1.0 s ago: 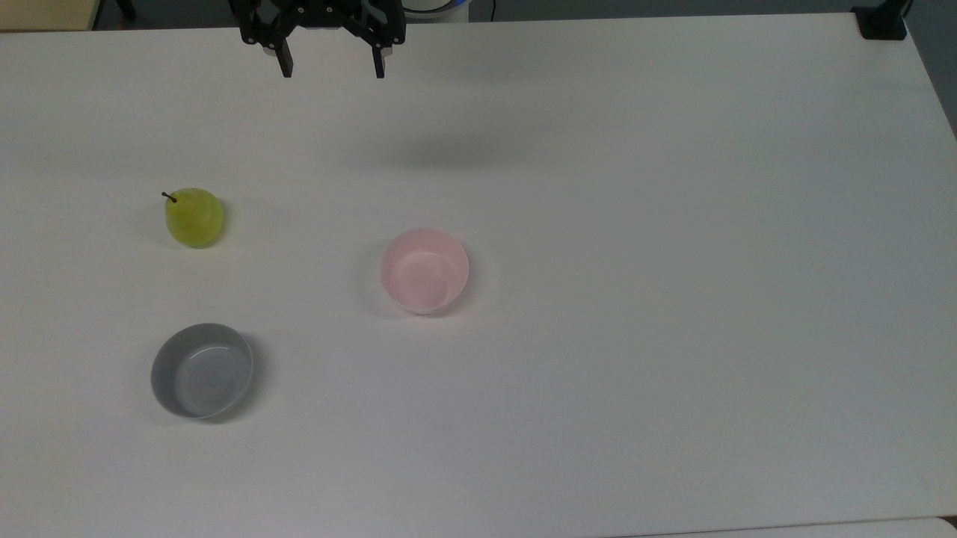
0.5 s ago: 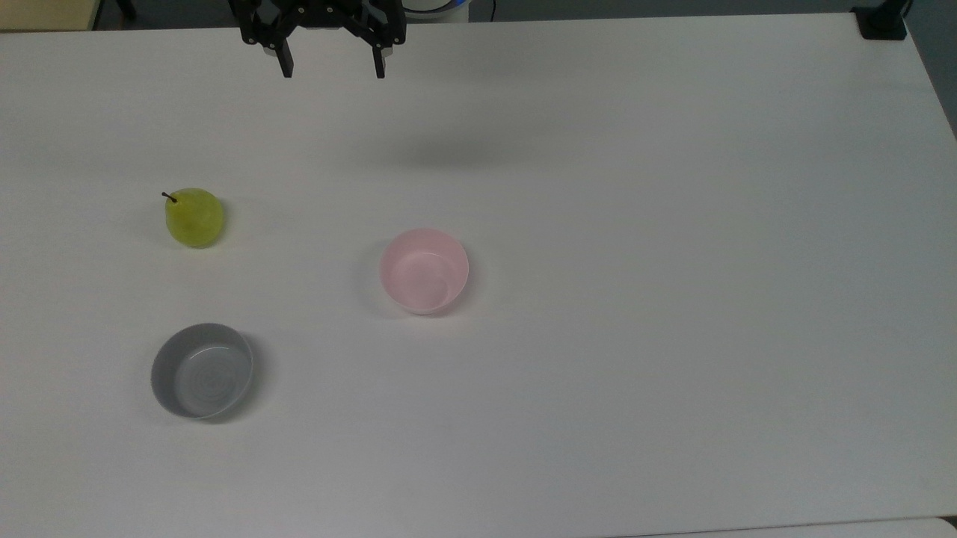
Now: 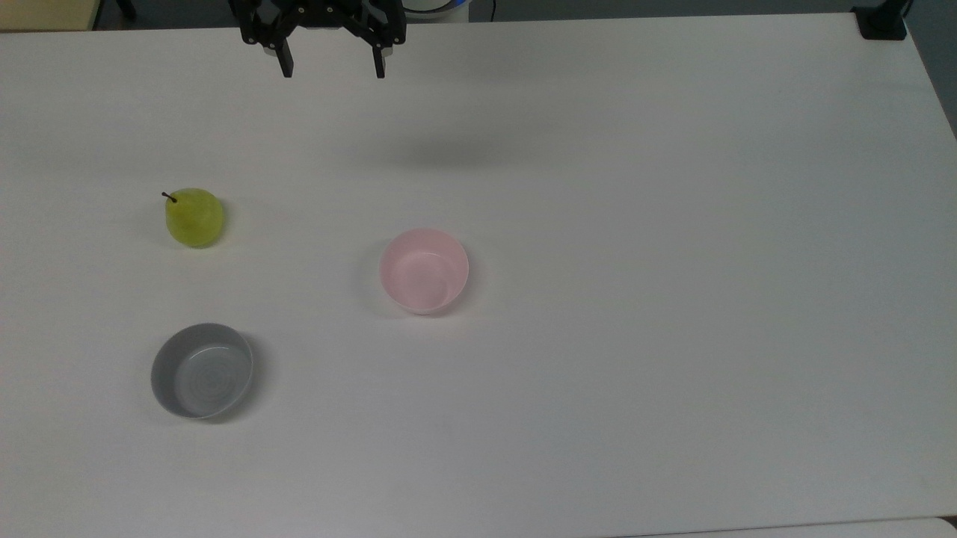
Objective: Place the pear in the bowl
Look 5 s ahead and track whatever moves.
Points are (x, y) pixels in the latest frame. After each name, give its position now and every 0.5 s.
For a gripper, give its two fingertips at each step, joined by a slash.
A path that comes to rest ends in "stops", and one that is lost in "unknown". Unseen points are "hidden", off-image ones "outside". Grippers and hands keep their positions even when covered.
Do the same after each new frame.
green pear: (194, 218) (194, 218) (194, 218) (194, 218) (194, 218) (194, 218) (193, 218) (190, 217) (186, 162) (223, 106) (299, 92)
black robot gripper: (287, 76)/(380, 76) (255, 76)/(349, 66) (174, 91)/(264, 79) (142, 143)/(225, 142) (132, 178)/(211, 181) (137, 196)/(212, 201) (155, 218)/(215, 222) (157, 217)/(210, 221) (154, 164)/(213, 168) (188, 110)/(253, 109) (263, 100)/(330, 93)

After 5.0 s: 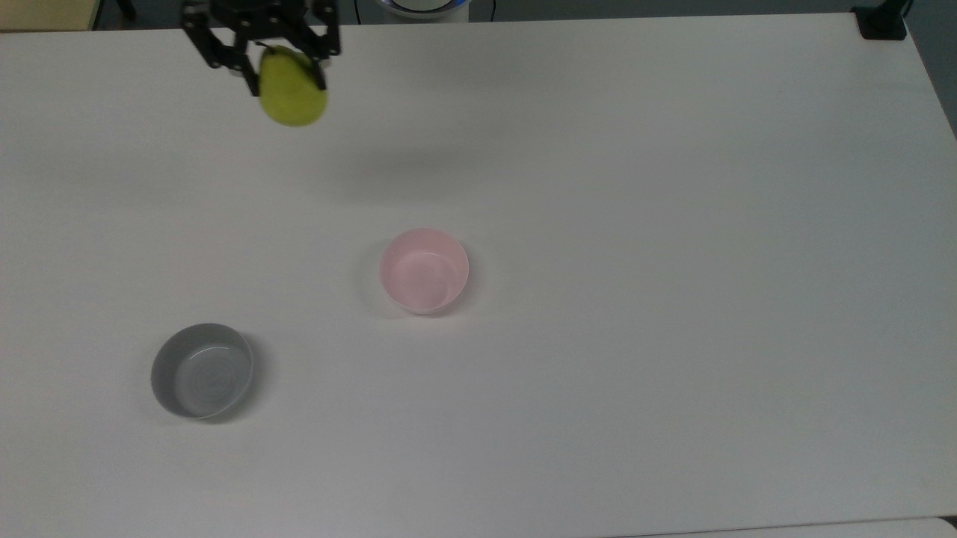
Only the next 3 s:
green pear: (292, 87) (387, 156) (413, 225) (420, 260) (418, 268) stops
black robot gripper: (256, 96)/(323, 88) (355, 163)/(417, 154) (383, 232)/(439, 223) (392, 265)/(447, 258) (387, 266)/(454, 261) (371, 241)/(449, 241) (314, 159)/(400, 168)

